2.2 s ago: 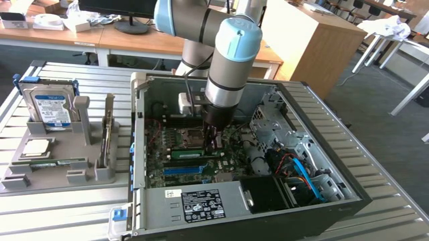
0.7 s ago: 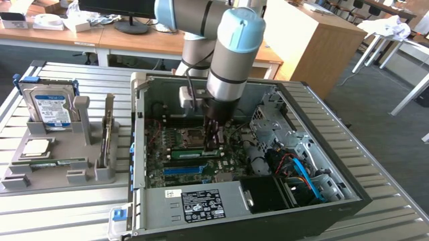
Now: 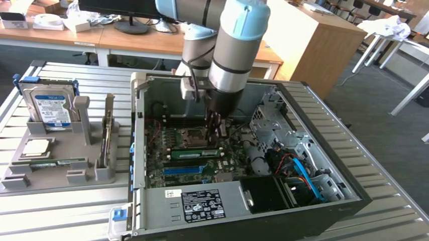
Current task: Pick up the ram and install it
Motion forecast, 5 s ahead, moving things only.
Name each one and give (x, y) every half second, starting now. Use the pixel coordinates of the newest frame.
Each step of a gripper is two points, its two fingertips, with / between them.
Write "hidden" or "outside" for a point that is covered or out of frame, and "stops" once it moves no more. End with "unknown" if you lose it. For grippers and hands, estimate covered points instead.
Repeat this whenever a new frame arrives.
gripper: (208, 141)/(210, 146) (210, 137)/(211, 141) (211, 132)/(213, 136) (213, 127)/(214, 132) (214, 123)/(216, 128) (215, 120)/(217, 125) stops

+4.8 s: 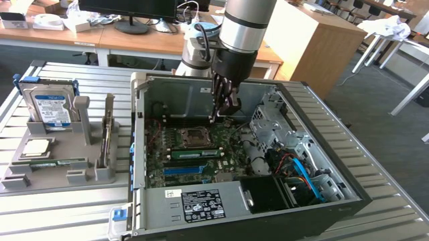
gripper: (215, 118)/(217, 122) (215, 118)/(217, 122) (216, 120)/(216, 120) (216, 120)/(216, 120) (216, 120)/(216, 120) (217, 120)/(217, 120) (220, 120)/(220, 120) (223, 120)/(223, 120) (226, 120)/(226, 120) (228, 120)/(228, 120) (230, 120)/(230, 120)

